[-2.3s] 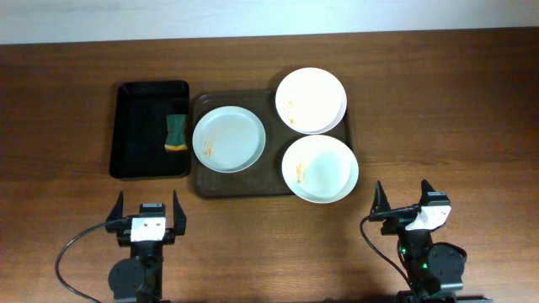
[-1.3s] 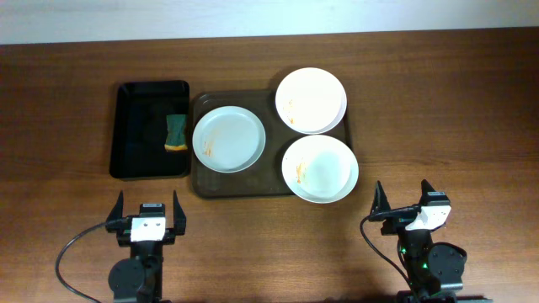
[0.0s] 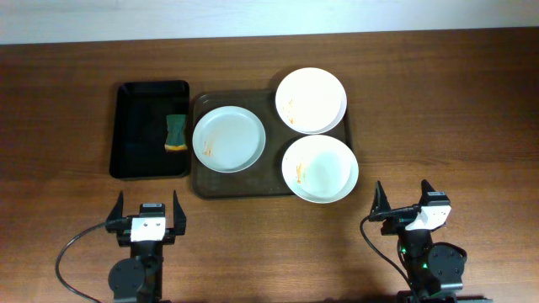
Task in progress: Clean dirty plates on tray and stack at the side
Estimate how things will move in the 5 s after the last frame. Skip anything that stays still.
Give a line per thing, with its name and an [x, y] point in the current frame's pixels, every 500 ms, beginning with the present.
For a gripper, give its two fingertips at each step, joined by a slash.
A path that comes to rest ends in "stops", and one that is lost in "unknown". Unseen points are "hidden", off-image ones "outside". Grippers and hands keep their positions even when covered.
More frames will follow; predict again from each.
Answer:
robot's left gripper: [124, 193]/[172, 193] [124, 193]/[172, 193] [124, 193]/[172, 193] [123, 194]/[171, 193] [128, 189]/[176, 191] [130, 184]/[179, 188] [117, 161]/[170, 164] [113, 111]/[164, 116] [149, 113]/[189, 114] [112, 114]/[154, 106] [110, 120]/[151, 111]
robot's right gripper: [379, 183]/[421, 181] [379, 183]/[421, 181] [379, 183]/[421, 181] [379, 183]/[421, 181] [379, 183]/[421, 181] [378, 181]/[421, 177] [386, 172]/[437, 162] [365, 134]/[410, 116] [335, 114]/[366, 108] [257, 116]/[281, 113] [255, 123]/[271, 122]

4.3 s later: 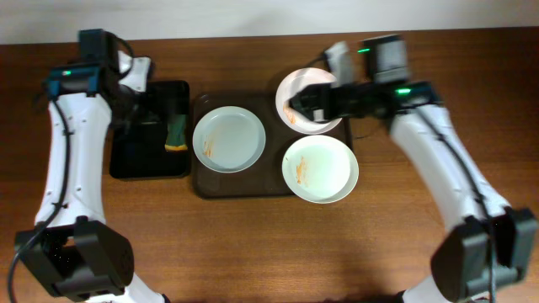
robot's left gripper: [141, 117]/[180, 113] [103, 113]/[146, 105] [112, 119]/[152, 110] [112, 119]/[152, 110] [115, 115]/[154, 106] [117, 114]/[155, 105] [122, 117]/[160, 107] [165, 126]/[178, 123] [168, 128]/[181, 126] [169, 133]/[183, 131] [174, 136]/[187, 135]
robot's right gripper: [290, 104]/[311, 101] [251, 119]/[272, 118] [252, 132]/[264, 131] [249, 135]/[263, 134] [261, 133]/[275, 132] [260, 138]/[272, 137] [259, 139]/[259, 139] stops

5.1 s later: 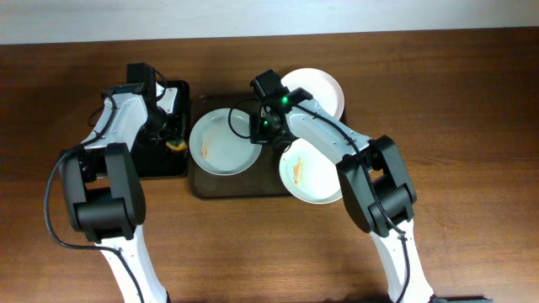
pale blue plate: [225, 141] [225, 141] [227, 140] [231, 138] [232, 136] [233, 135] [234, 140] stops
green and yellow sponge: [176, 133] [183, 120] [191, 117] [202, 127] [212, 126] [223, 122] [230, 136] [214, 131] [222, 141] [228, 139] [232, 133]
robot's left gripper: [179, 136]/[183, 136] [181, 130]/[181, 130] [199, 115]/[199, 115] [207, 130]/[207, 130] [221, 139]/[221, 139] [225, 123]/[225, 123] [234, 138]/[234, 138] [212, 129]/[212, 129] [220, 149]/[220, 149] [242, 124]/[242, 124] [212, 136]/[212, 136]
robot's right gripper: [259, 139]/[259, 139] [258, 140]/[259, 140] [258, 140]/[258, 140] [266, 138]/[266, 138] [268, 136]/[268, 136] stops

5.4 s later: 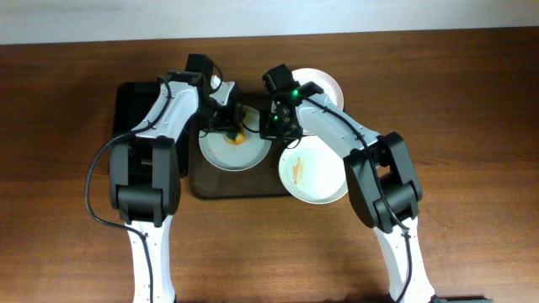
pale blue plate: [235, 138] [235, 139] [237, 136] [237, 135] [237, 137] [237, 135] [239, 135] [240, 125] [243, 107] [239, 116] [235, 126]
green and yellow sponge: [235, 128] [222, 139] [232, 133] [225, 127] [235, 130] [225, 121] [186, 98] [174, 98] [177, 99] [188, 103] [200, 108]
robot's left gripper: [240, 129]/[240, 129] [213, 138]/[213, 138] [243, 134]/[243, 134] [217, 136]/[217, 136] [248, 125]/[248, 125] [228, 123]/[228, 123] [180, 100]/[180, 100] [176, 100]/[176, 100] [176, 101]/[176, 101] [177, 103]/[177, 103] [206, 102]/[206, 102]
robot's right gripper: [270, 136]/[270, 136] [269, 136]/[269, 136] [272, 135]/[272, 135] [272, 136]/[272, 136] [271, 136]/[271, 136] [271, 137]/[271, 137] [273, 131]/[274, 131] [267, 119]/[267, 119] [272, 107]/[272, 107] [271, 113]/[271, 113] [279, 127]/[279, 127]

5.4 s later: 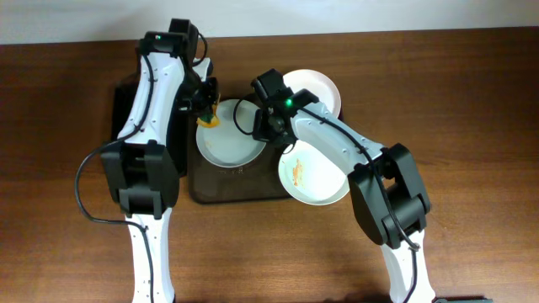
pale blue plate: [232, 133] [237, 136] [241, 138] [242, 132] [242, 139] [242, 132] [239, 126] [237, 136] [235, 136] [253, 130] [283, 133]
green and yellow sponge: [209, 111] [214, 128] [219, 141] [225, 134] [231, 151] [236, 143] [231, 117] [225, 136] [231, 113] [181, 87] [177, 89]
robot's left gripper: [212, 111]/[212, 111] [212, 139]/[212, 139] [220, 151]/[220, 151] [221, 138]/[221, 138] [221, 154]/[221, 154] [246, 155]/[246, 155] [227, 117]/[227, 117] [230, 138]/[230, 138] [233, 116]/[233, 116] [185, 89]/[185, 89] [179, 92]/[179, 92]
robot's right gripper: [267, 135]/[267, 135] [268, 135]/[268, 135] [274, 135]/[274, 135] [275, 134]/[275, 134] [274, 136]/[274, 136] [276, 135]/[276, 135] [274, 135]/[274, 135] [272, 137]/[272, 137] [270, 138]/[270, 138] [285, 121]/[285, 121] [286, 99]/[286, 99]

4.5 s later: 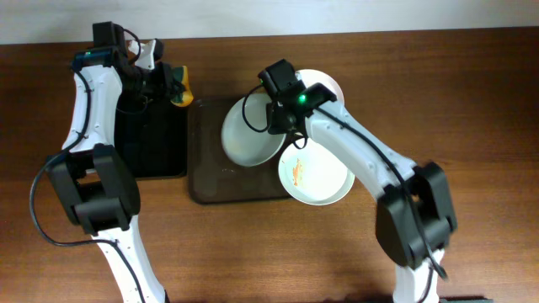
pale blue plate: [253, 130] [283, 133] [281, 138] [281, 138] [279, 138] [271, 136] [268, 135] [261, 108] [268, 93] [341, 100] [414, 107]
green and yellow sponge: [181, 87] [177, 89] [175, 90] [172, 91] stops
robot's left gripper: [185, 89]/[185, 89] [179, 92]/[179, 92] [177, 93]/[177, 93] [172, 95]/[172, 95] stops
robot's right gripper: [285, 121]/[285, 121] [286, 99]/[286, 99] [308, 97]/[330, 98] [323, 117]/[341, 123] [308, 131]/[322, 135] [305, 139]/[306, 139] [300, 139]/[300, 139] [302, 108]/[303, 108] [288, 98]/[288, 98] [362, 83]/[362, 83] [451, 124]/[451, 124]

